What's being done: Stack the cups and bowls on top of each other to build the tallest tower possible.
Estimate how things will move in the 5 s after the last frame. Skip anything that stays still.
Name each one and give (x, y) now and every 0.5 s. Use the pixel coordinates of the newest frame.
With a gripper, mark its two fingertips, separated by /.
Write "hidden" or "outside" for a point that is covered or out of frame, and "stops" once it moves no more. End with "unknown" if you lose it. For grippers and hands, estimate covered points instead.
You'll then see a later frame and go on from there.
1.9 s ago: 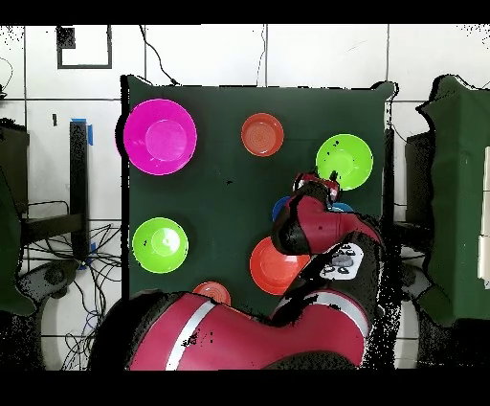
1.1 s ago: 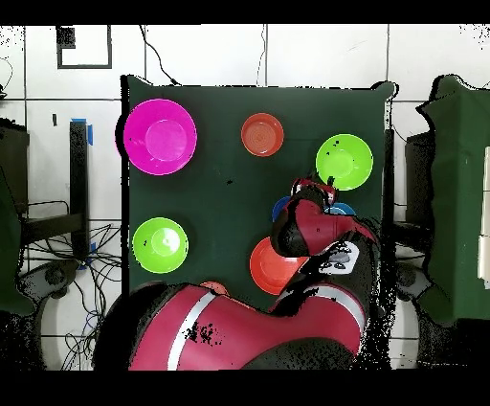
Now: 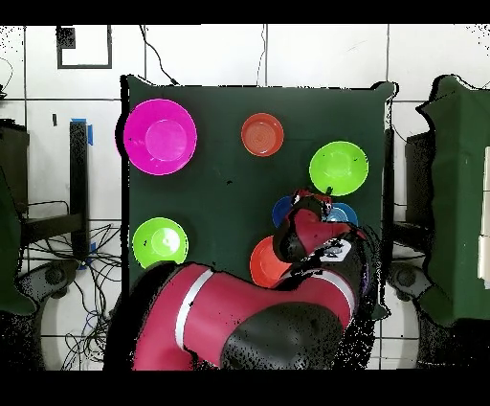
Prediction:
lime green bowl: (338, 169) (346, 182) (356, 178) (361, 175) (371, 175) (384, 176) (368, 156) (348, 136) (347, 109) (348, 89) (342, 77)
gripper: (314, 184)/(328, 187) (321, 189)/(325, 190) (331, 186)/(331, 186) (333, 177)/(333, 177) (343, 175)/(343, 175) (358, 169)/(358, 169) (345, 146)/(345, 146) (322, 119)/(322, 119) (321, 86)/(321, 86) (339, 60)/(339, 60) (324, 52)/(324, 52)

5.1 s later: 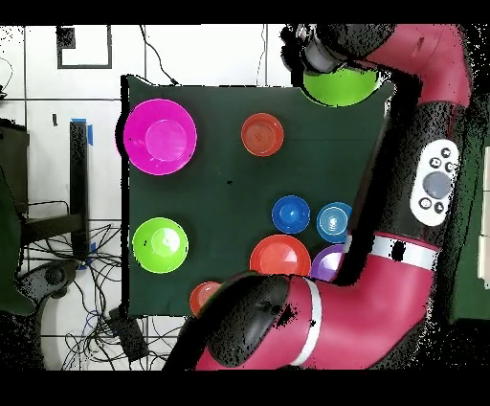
lime green bowl: (341, 74) (292, 66) (262, 66) (252, 64) (256, 67) (255, 78) (250, 94) (247, 112) (254, 145) (275, 164) (294, 155)
gripper: (317, 50)/(317, 50) (267, 41)/(267, 41) (234, 42)/(234, 42) (229, 34)/(229, 34) (233, 34)/(233, 34) (233, 48)/(233, 48) (232, 69)/(232, 69) (228, 91)/(228, 91) (232, 122)/(232, 122) (259, 144)/(259, 144) (283, 133)/(283, 133)

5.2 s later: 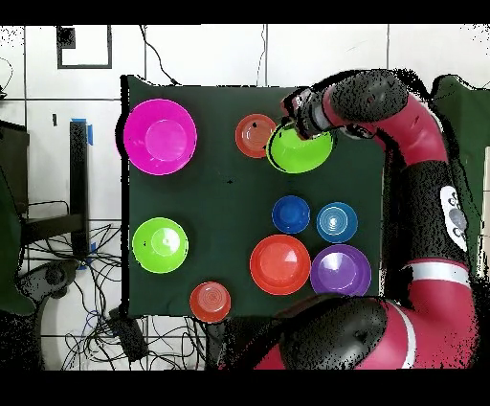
lime green bowl: (299, 146) (302, 129) (307, 128) (311, 125) (314, 118) (313, 101) (308, 80) (305, 64) (306, 55) (304, 47) (302, 41)
dark green cloth: (9, 234) (9, 234) (9, 234) (9, 234) (9, 234) (9, 234) (9, 234) (9, 234) (9, 234) (9, 234) (12, 203)
gripper: (286, 119)/(286, 119) (288, 107)/(288, 107) (292, 109)/(292, 109) (297, 103)/(297, 103) (301, 93)/(301, 93) (299, 73)/(299, 73) (294, 48)/(294, 48) (294, 27)/(294, 27) (294, 14)/(294, 14) (292, 4)/(292, 4) outside

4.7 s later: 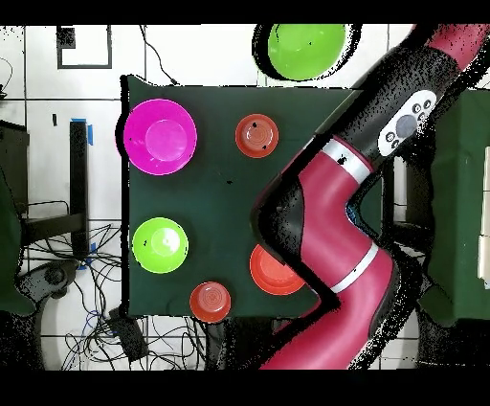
lime green bowl: (304, 44) (302, 39) (295, 38) (289, 42) (283, 46) (280, 48) (280, 49) (280, 50) (278, 51) (273, 52) (273, 52)
dark green cloth: (9, 234) (13, 190) stops
gripper: outside outside outside (278, 6)/(278, 6) (271, 10)/(271, 10) (270, 12)/(270, 12) (269, 14)/(269, 14) (269, 15)/(269, 15) (267, 16)/(267, 16) (261, 17)/(261, 17) (260, 17)/(260, 17)

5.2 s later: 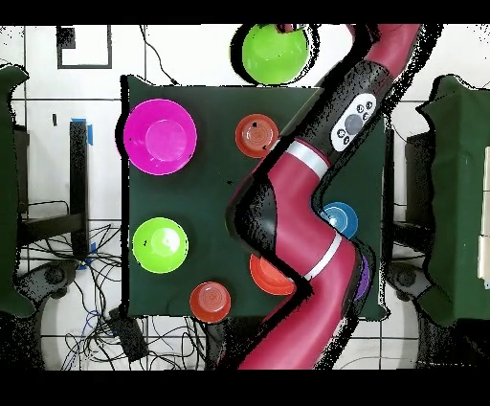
lime green bowl: (274, 52) (276, 49) (282, 49) (283, 52) (278, 57) (271, 67) (261, 74) (255, 81) (256, 89) (253, 96) (254, 101)
gripper: (261, 17)/(261, 17) (261, 11)/(261, 11) (273, 10)/(273, 10) (271, 16)/(271, 16) (265, 23)/(265, 23) (258, 36)/(258, 36) (245, 43)/(245, 43) (237, 52)/(237, 52) (238, 62)/(238, 62) (234, 70)/(234, 70) (234, 77)/(234, 77)

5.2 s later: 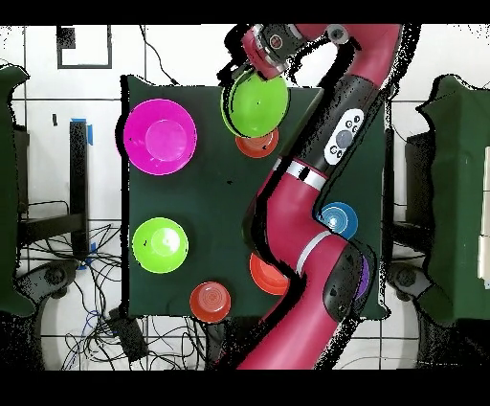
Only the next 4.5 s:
lime green bowl: (255, 104) (260, 110) (266, 118) (270, 120) (270, 122) (268, 122) (264, 123) (263, 124) (266, 127) (269, 128)
gripper: (235, 79)/(235, 79) (239, 85)/(239, 85) (244, 95)/(244, 95) (248, 99)/(248, 99) (249, 101)/(249, 101) (248, 99)/(248, 99) (245, 100)/(245, 100) (244, 101)/(244, 101) (248, 104)/(248, 104) (251, 107)/(251, 107)

